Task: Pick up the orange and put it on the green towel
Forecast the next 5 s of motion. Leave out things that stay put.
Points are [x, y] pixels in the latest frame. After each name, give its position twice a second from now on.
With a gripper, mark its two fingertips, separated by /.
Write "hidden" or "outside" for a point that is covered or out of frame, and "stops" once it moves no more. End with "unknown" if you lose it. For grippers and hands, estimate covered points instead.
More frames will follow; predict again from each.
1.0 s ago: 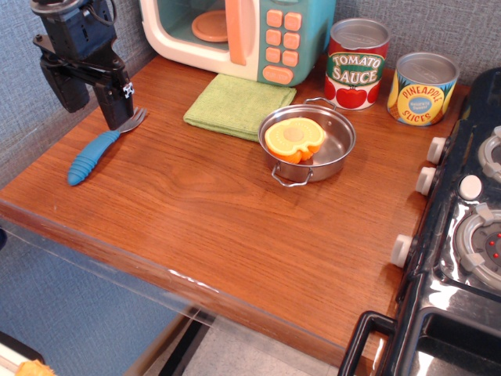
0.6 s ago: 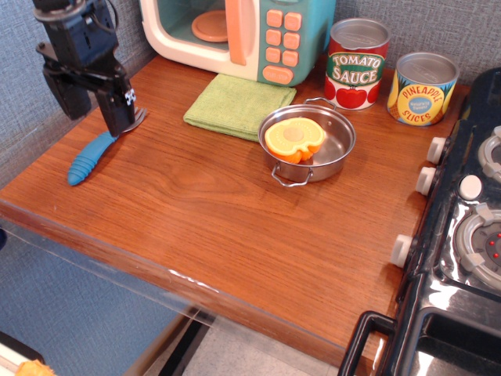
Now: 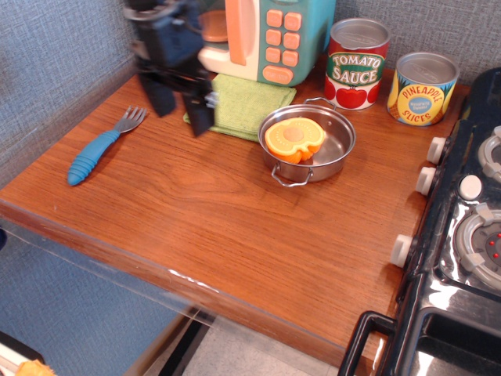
orange half: [295, 140] [295, 140] [295, 140] [290, 140] [290, 141] [288, 141] [289, 139] [250, 76] [239, 81] [247, 94] [262, 101]
black gripper: [164, 114]/[201, 133] [243, 114]/[280, 138] [283, 120]/[319, 145] [283, 128]/[318, 153] [279, 134]/[315, 159] [277, 143]/[306, 162] [280, 139]/[308, 158] [242, 77]/[271, 94] [229, 81]/[258, 98] [220, 75]/[252, 91] [205, 51]/[244, 67]

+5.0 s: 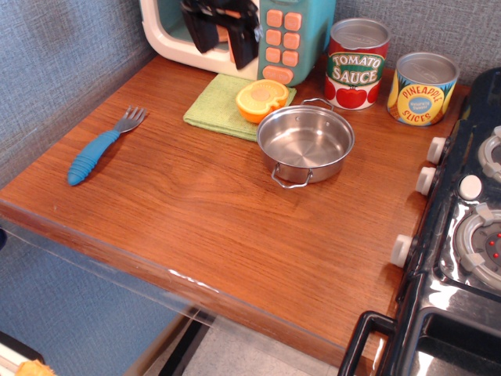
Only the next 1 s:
black gripper: [205, 51]/[244, 67] [168, 54]/[211, 71] [135, 70]/[177, 91]

